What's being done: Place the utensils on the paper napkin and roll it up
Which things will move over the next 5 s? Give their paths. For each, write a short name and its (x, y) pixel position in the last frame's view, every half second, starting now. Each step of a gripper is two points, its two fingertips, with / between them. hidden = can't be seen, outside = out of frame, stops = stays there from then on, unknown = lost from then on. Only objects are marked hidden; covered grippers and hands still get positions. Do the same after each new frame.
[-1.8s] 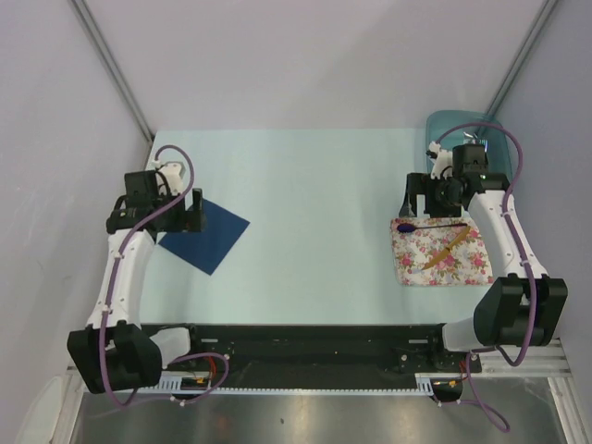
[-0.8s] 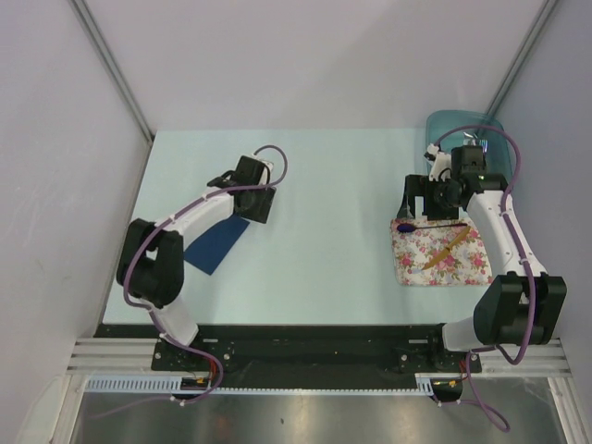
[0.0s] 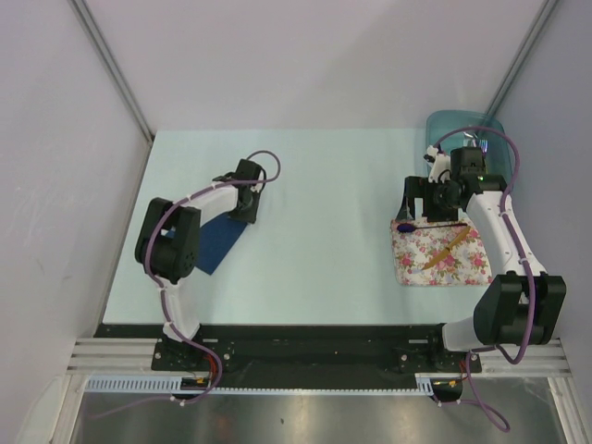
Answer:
dark blue paper napkin: (204, 236) (205, 239) (264, 251) (298, 257) (308, 257) stops
robot's left gripper: (239, 221)/(248, 223) (250, 227)/(250, 227) (301, 234)/(301, 234) (343, 246)/(343, 246) (335, 245)/(358, 236) (287, 195)/(312, 198) (273, 206)/(293, 224) (275, 209)/(291, 224) (272, 215)/(288, 226) (267, 211)/(284, 222) (266, 211)/(283, 221)
robot's right gripper: (399, 219)/(427, 220) (399, 219)/(427, 220) (401, 220)/(429, 222) (405, 220)/(432, 223) (406, 221)/(433, 224) (432, 226)/(457, 214) (459, 260)/(456, 231) (462, 242)/(460, 225) (458, 248)/(455, 233) (458, 248)/(457, 242) (457, 252)/(457, 252)

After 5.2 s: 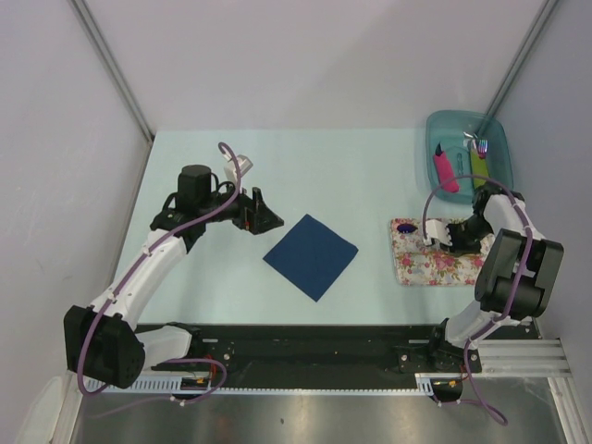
gold knife: (437, 253) (431, 244) (425, 231) (422, 251) (429, 254) (429, 254) (424, 248) (382, 211) (334, 221) (312, 231) (308, 234)
robot's left gripper: (266, 212)/(283, 221) (265, 212)/(282, 221) (266, 213)/(283, 220) (268, 214)/(284, 220) (268, 214)/(284, 220) (267, 216)/(284, 222) (266, 217)/(283, 223) (256, 213)/(275, 219) (238, 207)/(260, 209) stops
robot's right gripper: (455, 255)/(455, 255) (443, 246)/(443, 246) (438, 234)/(438, 234) (438, 238)/(438, 238) (425, 255)/(432, 244) (429, 257)/(434, 251) (430, 255)/(430, 255) (390, 214)/(390, 214) (337, 226)/(337, 226) (314, 235)/(314, 235) (309, 237)/(309, 237)

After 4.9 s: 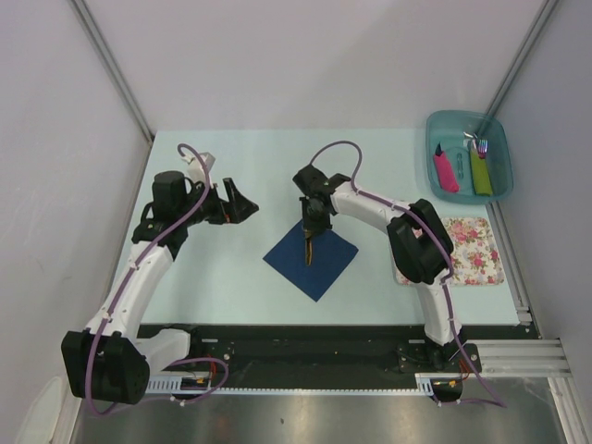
purple spoon: hidden hidden hidden hidden hidden (424, 225) (424, 225) (424, 225) (423, 226) (395, 209) (355, 204)
robot's left gripper: (234, 206)/(257, 206) (234, 205)/(257, 205) (234, 205)/(257, 205) (235, 205)/(257, 205) (236, 205)/(258, 206) (238, 198)/(260, 204) (239, 198)/(260, 205) (240, 201)/(260, 208) (240, 201)/(260, 208) (240, 202)/(260, 209) (219, 179)/(246, 185)
robot's right gripper: (309, 237)/(309, 237) (314, 241)/(314, 241) (316, 242)/(316, 242) (313, 243)/(319, 242) (313, 218)/(331, 216) (418, 217)/(437, 210) (425, 231)/(433, 225) (420, 231)/(427, 225) (420, 231)/(425, 226) (421, 221)/(421, 221) (350, 209)/(350, 209)

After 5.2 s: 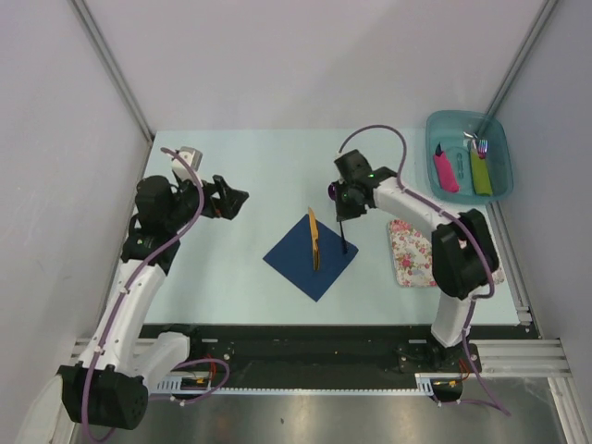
purple spoon: (339, 216) (308, 226) (306, 232) (307, 234) stops
robot's left gripper: (220, 187)/(246, 193) (227, 206)/(251, 209) (228, 208)/(252, 211) (228, 208)/(252, 211) (229, 209)/(253, 211) (229, 209)/(253, 211) (236, 215)/(258, 228) (302, 279)/(300, 305) (312, 299)/(309, 313) (320, 294)/(318, 304) (321, 297)/(321, 297)
robot's right gripper: (340, 219)/(340, 219) (309, 228)/(309, 228) (307, 232)/(307, 232) (308, 233)/(308, 233) (309, 236)/(310, 236) (308, 238)/(310, 238) (303, 225)/(305, 225) (336, 230)/(338, 230) (341, 238)/(351, 238) (340, 237)/(357, 237) (341, 237)/(360, 237)

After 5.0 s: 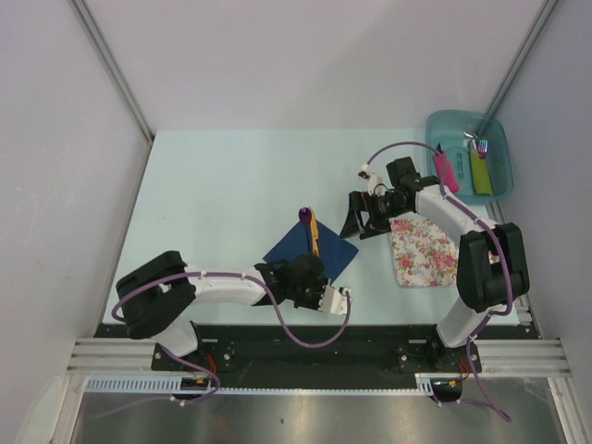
robot's left gripper: (321, 297)/(321, 297) (322, 289)/(320, 299) (320, 294)/(319, 302) (321, 295)/(321, 295) (322, 281)/(322, 281) (317, 261)/(317, 261) (318, 253)/(318, 253) (318, 249)/(318, 251) (311, 239)/(313, 245) (321, 258)/(322, 259) (315, 251)/(315, 251)
robot's right gripper: (341, 237)/(360, 237) (341, 238)/(360, 239) (344, 237)/(362, 238) (345, 237)/(363, 238) (345, 239)/(363, 241) (342, 245)/(357, 247) (336, 255)/(342, 257) (328, 264)/(331, 265) stops

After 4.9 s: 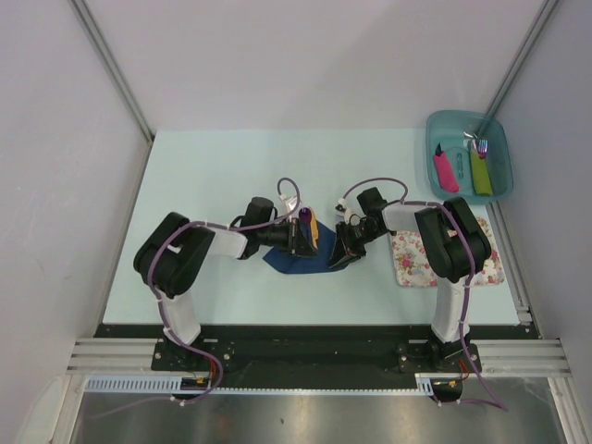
dark blue paper napkin: (311, 249) (311, 249) (311, 249) (311, 249) (311, 249) (311, 249) (308, 249) (305, 249) (300, 249) stops
robot's left gripper: (316, 254)/(317, 254) (315, 250)/(315, 250) (314, 250)/(314, 250) (313, 251)/(313, 251) (313, 252)/(313, 252) (313, 252)/(313, 252) (313, 252)/(313, 252) (313, 252)/(313, 252) (313, 252)/(313, 252) (307, 247)/(310, 246) (291, 251)/(293, 250)
robot's right gripper: (329, 266)/(331, 266) (328, 263)/(329, 263) (321, 262)/(321, 262) (320, 260)/(323, 260) (345, 238)/(359, 239) (346, 247)/(359, 249) (332, 246)/(339, 250) (332, 249)/(333, 250) (318, 249)/(319, 250) (309, 251)/(310, 252) (301, 253)/(302, 254)

